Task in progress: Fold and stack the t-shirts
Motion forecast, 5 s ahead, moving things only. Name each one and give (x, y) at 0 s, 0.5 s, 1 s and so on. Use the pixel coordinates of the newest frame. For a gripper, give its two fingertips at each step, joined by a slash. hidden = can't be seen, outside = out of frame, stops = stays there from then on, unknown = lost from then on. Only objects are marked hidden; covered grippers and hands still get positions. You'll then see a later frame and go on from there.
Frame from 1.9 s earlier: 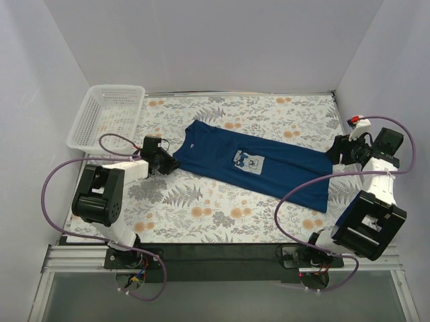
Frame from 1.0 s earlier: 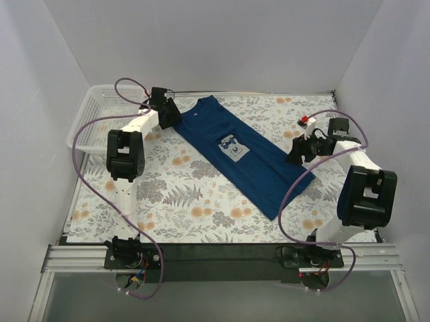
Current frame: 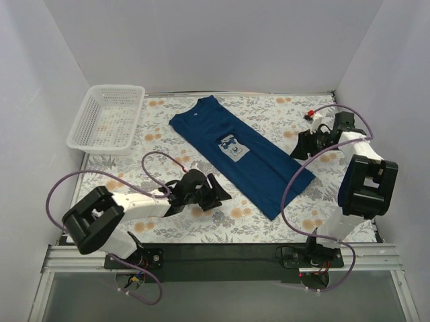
navy blue t-shirt: (241, 155) (237, 160) (234, 165) (231, 169) stops
robot's left gripper: (221, 202)/(230, 196) (249, 202)/(257, 197) (252, 201)/(253, 200) (214, 218)/(217, 217) (213, 206)/(227, 206) (228, 227)/(235, 245) (230, 229)/(236, 246) (231, 229)/(235, 236) (232, 229)/(236, 239) (231, 229)/(236, 239) (235, 229)/(237, 231)
robot's right gripper: (291, 156)/(299, 151) (303, 160)/(313, 157) (304, 159)/(314, 155) (302, 161)/(311, 157) (288, 178)/(294, 157) (287, 210)/(282, 186) (286, 218)/(279, 196) (286, 221)/(279, 201) (286, 229)/(278, 213) (284, 223)/(276, 208) (284, 217)/(278, 205)

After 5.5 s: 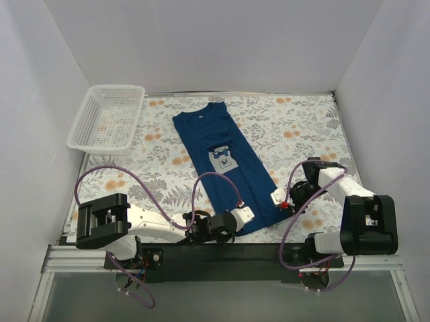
navy blue t-shirt: (229, 170) (229, 170) (228, 170) (227, 167) (225, 158) (222, 151) (220, 148) (219, 148) (219, 148) (219, 148) (222, 151)
robot's left gripper: (231, 232)/(233, 235) (233, 232)/(235, 235) (234, 233)/(235, 236) (233, 231)/(234, 234) (227, 200)/(228, 203) (207, 170)/(209, 172) (201, 160)/(203, 161) (199, 156)/(201, 157) (192, 148)/(201, 153) (178, 127)/(195, 130) (192, 195)/(207, 193)
robot's right gripper: (285, 216)/(279, 205) (285, 225)/(279, 213) (280, 221)/(277, 216) (278, 208)/(277, 206) (265, 179)/(264, 178) (243, 145)/(242, 143) (237, 139)/(237, 138) (234, 136)/(234, 134) (232, 135)/(236, 123) (237, 136)/(244, 122) (260, 162)/(268, 155)

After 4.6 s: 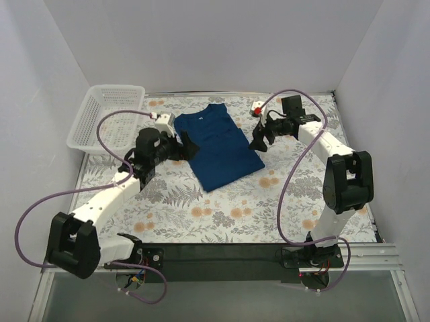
navy blue t-shirt: (219, 148) (223, 152) (227, 157) (230, 160) (230, 160) (230, 160) (230, 160) (229, 164) (229, 168) (230, 167) (228, 159)
robot's left gripper: (184, 146)/(200, 148) (190, 193)/(205, 190) (187, 188)/(201, 185) (196, 175)/(210, 185) (209, 195)/(213, 214) (210, 191)/(213, 207) (211, 195)/(213, 200) (213, 199)/(214, 202) (215, 214)/(215, 217) (211, 183)/(211, 186) (206, 155)/(206, 157)
robot's right gripper: (248, 147)/(253, 133) (257, 162)/(265, 156) (258, 169)/(259, 168) (264, 174)/(272, 168) (272, 206)/(267, 185) (268, 198)/(262, 179) (264, 199)/(258, 183) (257, 189)/(257, 187) (264, 204)/(263, 202) (252, 169)/(251, 167) (244, 144)/(244, 143)

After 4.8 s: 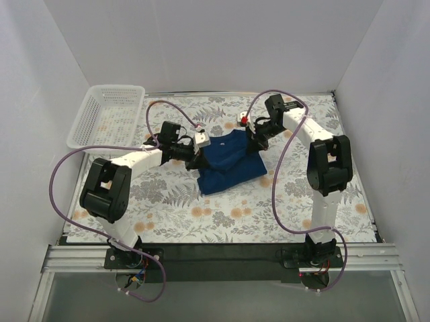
navy blue t-shirt: (229, 162) (227, 153) (225, 150) (225, 148) (223, 147) (223, 147) (223, 146) (222, 146) (222, 146) (222, 146) (259, 140)
robot's left gripper: (209, 165)/(210, 167) (202, 141)/(203, 143) (199, 133)/(200, 135) (197, 132)/(198, 134) (182, 110)/(200, 121) (190, 126)/(205, 128) (198, 137)/(210, 135) (193, 133)/(207, 132) (172, 131)/(190, 133) (161, 156)/(179, 159) (161, 165)/(179, 168)
robot's right gripper: (246, 153)/(246, 152) (239, 130)/(240, 129) (237, 128)/(238, 127) (234, 126)/(235, 124) (237, 119)/(245, 114) (233, 123)/(237, 121) (237, 124)/(241, 124) (246, 123)/(257, 121) (244, 145)/(256, 142) (243, 149)/(247, 149) (278, 145)/(279, 145)

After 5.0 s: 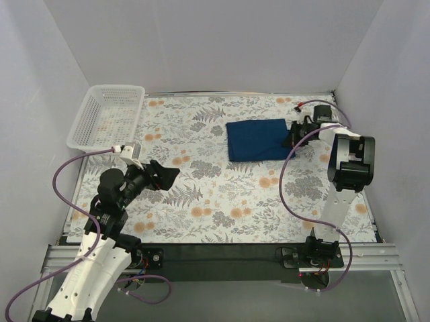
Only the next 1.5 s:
navy blue t-shirt: (259, 140) (303, 141) stops
robot's left gripper: (161, 166)/(179, 168) (164, 170)/(181, 173) (161, 165)/(181, 168) (146, 159)/(170, 155)
robot's right gripper: (283, 145)/(284, 145) (326, 149)/(333, 148) (337, 138)/(355, 131) (341, 148)/(373, 148)

